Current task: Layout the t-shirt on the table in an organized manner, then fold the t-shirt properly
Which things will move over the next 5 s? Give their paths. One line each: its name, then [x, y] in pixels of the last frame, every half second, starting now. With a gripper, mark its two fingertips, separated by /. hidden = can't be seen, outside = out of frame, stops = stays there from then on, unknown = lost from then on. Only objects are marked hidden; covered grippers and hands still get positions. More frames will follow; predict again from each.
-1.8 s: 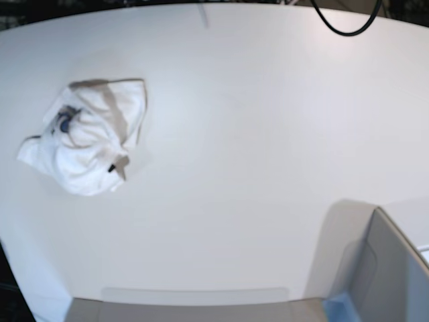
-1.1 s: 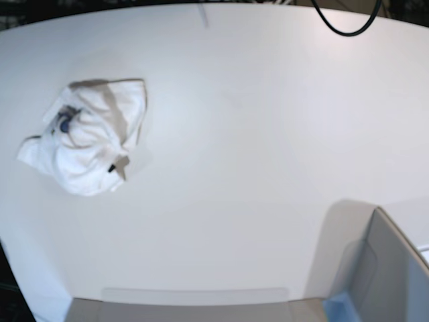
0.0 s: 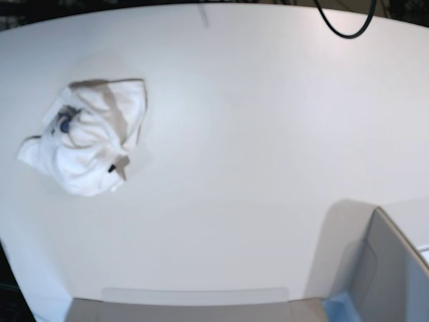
robot's left gripper: outside outside outside [318, 5]/[318, 5] [315, 23]/[315, 23] [289, 61]/[284, 60] [259, 86]/[254, 84] [259, 91]/[254, 89] [235, 112]/[230, 110] [152, 97]/[144, 91] [151, 102]/[144, 96]
robot's right gripper: outside outside outside outside [113, 21]/[113, 21] [111, 50]/[102, 51] [80, 98]/[63, 98] [95, 113]/[77, 117] [93, 125]/[75, 127] [51, 97]/[34, 95] [93, 115]/[75, 121]

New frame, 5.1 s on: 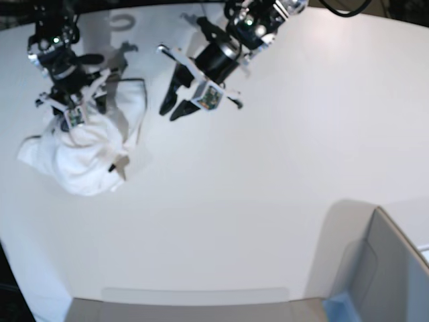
white printed t-shirt: [88, 136] [88, 137] [110, 131] [128, 125] [128, 123] [129, 123] [129, 123] [129, 123] [129, 123] [128, 123] [130, 130]
robot's left gripper: [157, 106]/[149, 100] [160, 103]/[152, 97] [189, 111]/[181, 106] [206, 112]/[197, 107] [209, 112]/[201, 108] [206, 104]/[190, 93] [205, 118]/[188, 109] [185, 113]/[169, 104] [197, 113]/[182, 106] [192, 114]/[179, 109] [170, 133]/[169, 132]
robot's right gripper: [96, 116]/[77, 121] [118, 127]/[116, 128] [189, 125]/[188, 126] [195, 94]/[194, 95] [173, 96]/[153, 105] [100, 99]/[81, 101] [92, 91]/[74, 92] stops

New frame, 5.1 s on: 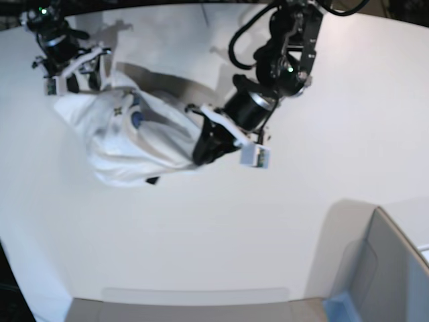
white printed t-shirt: [131, 134] [208, 138] [239, 139] [239, 139] [239, 139] [243, 148] [170, 174] [135, 169] [142, 166] [144, 166] [149, 170]
robot's left gripper: [186, 152]/[184, 152] [312, 185]/[311, 185] [312, 157]/[311, 158] [311, 156]/[310, 156] [310, 152]/[309, 152] [309, 171]/[308, 172] [198, 257]/[196, 257] [98, 265]/[82, 255] [90, 225]/[73, 211] [126, 227]/[106, 219] [221, 159]/[208, 158]
robot's right gripper: [92, 91]/[74, 92] [113, 91]/[94, 93] [198, 101]/[180, 115] [217, 101]/[200, 115] [225, 112]/[223, 113] [195, 157]/[193, 158] [70, 158]/[69, 158] [47, 126]/[47, 126] [48, 129]/[47, 129] [48, 128]/[47, 127] [40, 157]/[40, 156]

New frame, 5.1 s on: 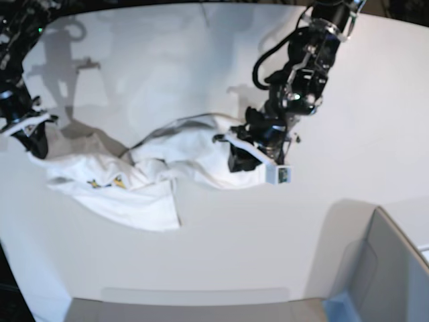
white printed t-shirt: [150, 170] [150, 170] [150, 169] [149, 170] [178, 177] [201, 167] [208, 170] [212, 174] [211, 173] [199, 164] [196, 155]
robot's left gripper: [230, 164]/[218, 164] [248, 141]/[233, 144] [255, 127]/[241, 131] [224, 131]/[210, 134] [256, 170]/[254, 170] [340, 166]/[339, 167] [310, 228]/[306, 233] [301, 187]/[296, 192] [294, 168]/[288, 172] [269, 208]/[262, 211] [274, 201]/[262, 205]
robot's right gripper: [40, 157]/[39, 156] [42, 151]/[42, 151] [44, 148]/[43, 147] [44, 147]/[43, 146] [69, 157]/[68, 157] [48, 181]/[48, 181] [44, 188]/[44, 188] [49, 178]/[48, 178] [102, 129]/[101, 129] [85, 83]/[84, 83] [79, 70]/[78, 70]

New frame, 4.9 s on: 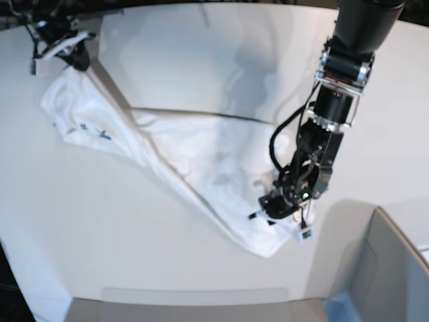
white printed t-shirt: [191, 154] [208, 157] [219, 137] [215, 136] [215, 135] [215, 135] [216, 137] [236, 148] [219, 186] [234, 197] [232, 192]
robot's left gripper: [268, 214]/[256, 219] [287, 150]/[274, 151] [301, 117]/[288, 119] [314, 199]/[298, 208] [312, 196]/[296, 205] [306, 195]/[289, 199] [292, 196]/[289, 197] [342, 220]/[340, 222] [390, 238]/[389, 240] outside outside
robot's right gripper: [81, 69]/[80, 69] [71, 102]/[71, 102] [73, 118]/[72, 118] [80, 103]/[79, 103] [81, 100]/[80, 100] [81, 101]/[80, 101] [80, 107]/[79, 107] [60, 159]/[59, 159] [31, 218]/[30, 218] [30, 267]/[29, 267] outside

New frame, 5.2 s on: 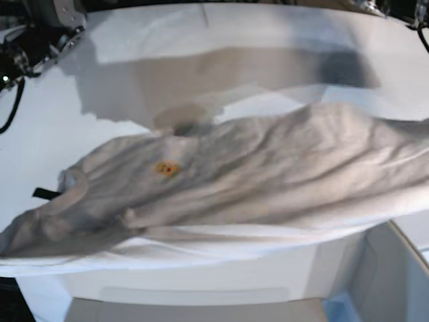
white printed t-shirt: [226, 191] [115, 146] [109, 144] [110, 141] [111, 139] [111, 139] [110, 141] [109, 146] [111, 145] [113, 145] [115, 144]
robot's left gripper: outside outside [328, 177]/[325, 178] [215, 91]/[210, 95] [208, 97]/[198, 102] [205, 87]/[192, 89] [204, 92]/[192, 93] [208, 116]/[207, 116] [241, 135]/[241, 135] [234, 124]/[219, 128] [224, 110]/[208, 114]
robot's right gripper: outside outside [20, 237]/[20, 237] [28, 219]/[27, 220] [29, 211]/[28, 211] [27, 211]/[26, 211] [27, 211]/[26, 211] [28, 209]/[27, 209] [22, 208]/[21, 208] [27, 201]/[26, 201] [29, 195]/[28, 195]

